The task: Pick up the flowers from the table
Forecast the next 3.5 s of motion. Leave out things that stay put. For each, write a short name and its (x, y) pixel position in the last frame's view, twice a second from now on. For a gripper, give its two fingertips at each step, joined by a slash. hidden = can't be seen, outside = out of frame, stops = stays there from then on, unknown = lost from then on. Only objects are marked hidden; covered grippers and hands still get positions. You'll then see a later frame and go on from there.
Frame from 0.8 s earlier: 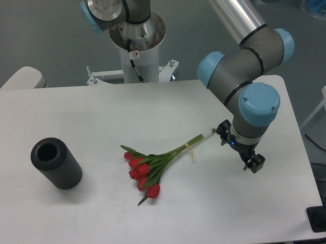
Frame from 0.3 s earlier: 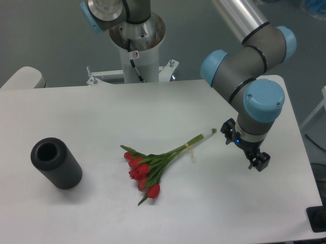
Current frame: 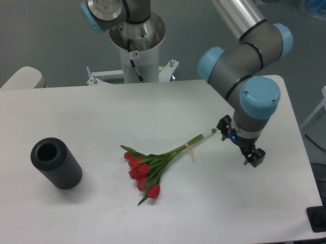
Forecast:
bouquet of red tulips: (159, 163) (159, 163) (159, 163) (159, 163) (159, 164) (163, 165) (175, 168) (196, 172)
gripper: (248, 162)/(227, 140) (220, 158)/(200, 137) (194, 161)/(175, 141) (179, 163)/(160, 145) (175, 163)/(163, 153) (170, 159)/(170, 159) (185, 157)/(185, 157) (205, 163)/(205, 163)

